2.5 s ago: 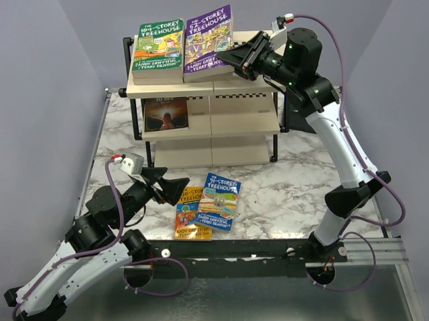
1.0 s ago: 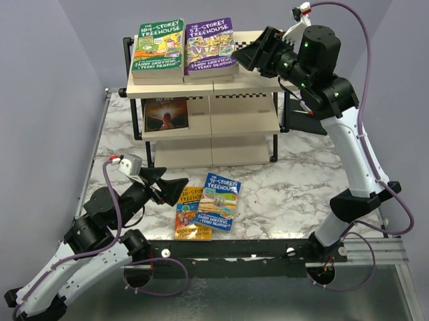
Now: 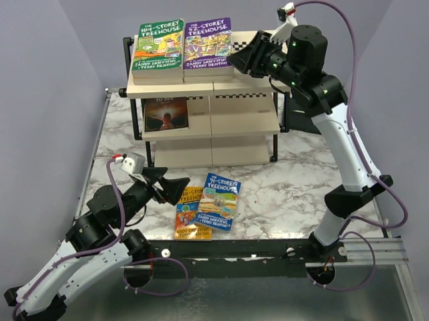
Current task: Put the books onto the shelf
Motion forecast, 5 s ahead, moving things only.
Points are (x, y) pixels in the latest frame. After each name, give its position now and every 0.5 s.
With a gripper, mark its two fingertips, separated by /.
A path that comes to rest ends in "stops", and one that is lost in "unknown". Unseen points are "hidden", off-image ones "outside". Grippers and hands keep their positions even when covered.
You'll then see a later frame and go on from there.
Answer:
blue book: (218, 202) (218, 202) (218, 202) (218, 202) (225, 203) (231, 204) (231, 204) (232, 203) (233, 194) (236, 179) (231, 172)
robot's left gripper: (168, 168)/(189, 178) (177, 169)/(198, 178) (191, 181)/(212, 186) (194, 202)/(215, 203) (207, 203)/(224, 203) (216, 204)/(228, 203) (217, 204)/(229, 203) (221, 205)/(224, 205) (225, 194)/(228, 194) (225, 183)/(227, 182) (220, 175)/(221, 175)
robot's right gripper: (227, 59)/(234, 60) (269, 96)/(282, 96) (265, 171)/(279, 173) (252, 199)/(263, 203) (246, 205)/(252, 210) (245, 207)/(250, 211) (244, 210)/(245, 211) (242, 210)/(243, 211) (243, 198)/(248, 201) (247, 194)/(250, 195) (244, 194)/(243, 193)

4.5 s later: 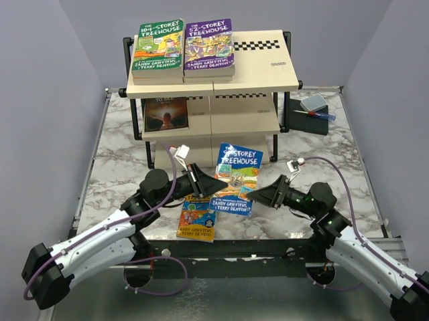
blue book: (236, 179) (231, 172) (225, 168) (220, 167) (217, 167) (220, 161) (218, 150) (205, 138) (211, 146) (207, 108) (199, 48)
robot's left gripper: (225, 183)/(227, 183) (220, 175)/(221, 175) (215, 174)/(215, 174) (211, 173)/(212, 173) (207, 172)/(209, 172) (190, 171)/(202, 170) (136, 157)/(158, 158) (126, 163)/(148, 167) (133, 165)/(156, 169) stops
robot's right gripper: (247, 194)/(250, 195) (244, 194)/(244, 193) (237, 199)/(235, 197) (232, 191)/(232, 190) (224, 190)/(225, 190) (224, 184)/(226, 183) (220, 175)/(222, 175) (202, 161)/(204, 161) (222, 177)/(223, 176) (219, 138)/(221, 136) (203, 79)/(207, 78)

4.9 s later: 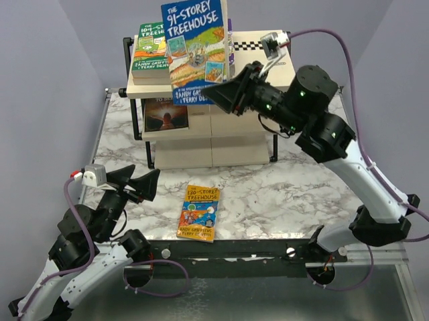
blue book: (197, 51) (207, 36) (211, 28) (208, 35) (208, 38) (214, 42) (221, 42) (221, 43) (212, 44) stops
robot's right gripper: (204, 88)/(208, 86) (209, 66)/(212, 67) (215, 54)/(216, 56) (214, 49)/(215, 53) (212, 47)/(216, 56) (217, 50)/(226, 61) (225, 55)/(239, 61) (230, 58)/(246, 61) (220, 60)/(237, 60) (229, 67)/(250, 61) (230, 72)/(250, 58)

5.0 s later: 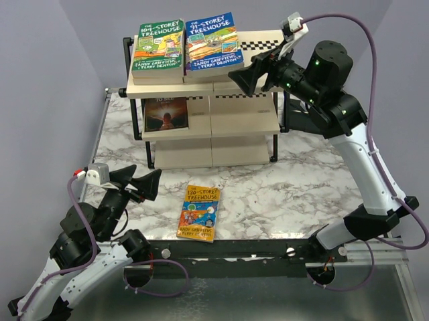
orange book: (199, 213) (199, 213) (199, 213) (199, 213) (199, 213) (199, 213) (199, 213) (199, 213) (199, 213) (205, 214) (219, 217)
robot's left gripper: (136, 165)/(160, 169) (136, 165)/(160, 169) (136, 165)/(160, 169) (136, 165)/(160, 169) (136, 165)/(159, 170) (136, 165)/(159, 170) (142, 164)/(166, 168) (171, 168)/(194, 171) (178, 194)/(199, 190) (177, 208)/(198, 202) (205, 206)/(223, 203)
robot's right gripper: (230, 72)/(250, 58) (226, 69)/(240, 58) (220, 67)/(232, 58) (219, 68)/(237, 56) (220, 67)/(233, 58) (218, 68)/(233, 58) (248, 90)/(269, 76) (267, 153)/(285, 143) (249, 197)/(263, 196) (230, 204)/(244, 205) (227, 206)/(241, 210)

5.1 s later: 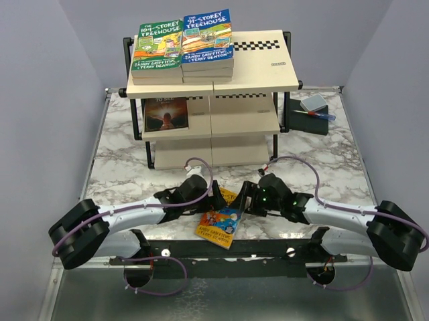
orange book: (222, 217) (227, 219) (227, 220) (228, 217) (232, 215) (231, 217) (232, 211) (229, 191) (223, 179) (217, 175) (214, 175)
robot's left gripper: (208, 206)/(227, 204) (215, 208)/(233, 206) (214, 209)/(231, 208) (211, 214)/(229, 213) (216, 218)/(229, 216) (223, 222)/(225, 221) (226, 216)/(228, 215) (224, 197)/(225, 197) (218, 186)/(219, 186) (213, 184)/(213, 184) (210, 185)/(210, 184)
robot's right gripper: (229, 207)/(244, 211) (239, 209)/(251, 215) (246, 213)/(247, 213) (249, 208)/(249, 208) (250, 210)/(250, 210) (248, 212)/(248, 212) (248, 207)/(251, 210) (247, 200)/(253, 202) (233, 208)/(238, 205) (231, 200)/(233, 198) (228, 193)/(229, 192)

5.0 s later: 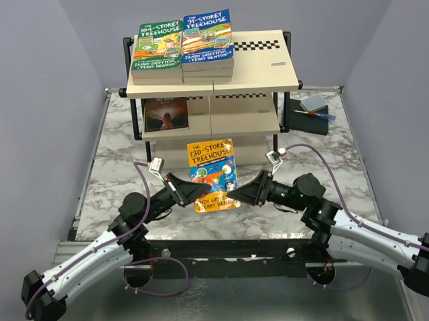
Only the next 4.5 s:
orange book: (214, 175) (210, 169) (206, 160) (193, 141) (177, 118) (165, 99) (160, 100) (164, 104) (169, 104) (172, 104)
robot's left gripper: (210, 185)/(210, 184) (203, 180)/(204, 180) (181, 174)/(190, 171) (137, 162)/(158, 159) (128, 167)/(151, 167) (129, 170)/(151, 169) (126, 171)/(147, 170) stops
robot's right gripper: (228, 193)/(229, 192) (221, 187)/(222, 187) (217, 176)/(218, 176) (203, 155)/(205, 155) (186, 129)/(187, 130) (173, 107)/(175, 109) (169, 110)/(171, 111) (174, 115)/(175, 116) (177, 110)/(183, 117) (184, 111)/(193, 119)

